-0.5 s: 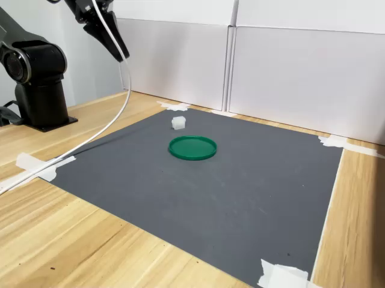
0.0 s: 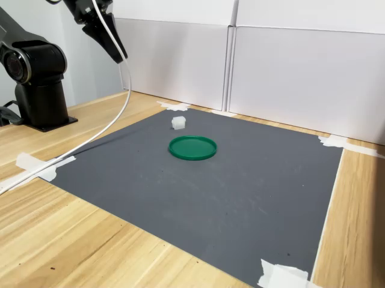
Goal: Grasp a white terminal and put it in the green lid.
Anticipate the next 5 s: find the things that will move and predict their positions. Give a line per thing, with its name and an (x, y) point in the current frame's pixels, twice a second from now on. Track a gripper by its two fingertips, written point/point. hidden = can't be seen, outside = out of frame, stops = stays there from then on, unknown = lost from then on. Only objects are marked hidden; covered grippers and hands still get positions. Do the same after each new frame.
black robot gripper: (120, 62)/(126, 58) (122, 62)/(128, 58) (125, 63)/(131, 59) (136, 71)/(133, 67) (164, 61)/(152, 59) (179, 66)/(162, 64) (183, 82)/(166, 78) (183, 101)/(167, 92) (183, 114)/(165, 107) (186, 125)/(169, 116) (185, 124)/(174, 119)

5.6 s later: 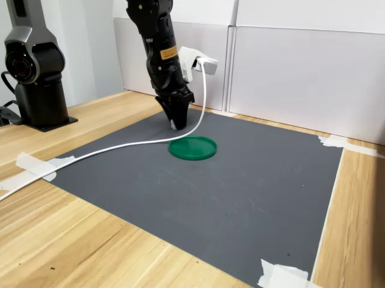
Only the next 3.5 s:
white terminal: (177, 123) (182, 123) (187, 123) (191, 125) (193, 132) (195, 139) stops
black robot gripper: (181, 128)/(174, 124) (186, 128)/(180, 124) (192, 128)/(186, 123) (197, 117)/(192, 112) (202, 91)/(197, 86) (207, 65)/(202, 60) outside (108, 13)/(109, 8)

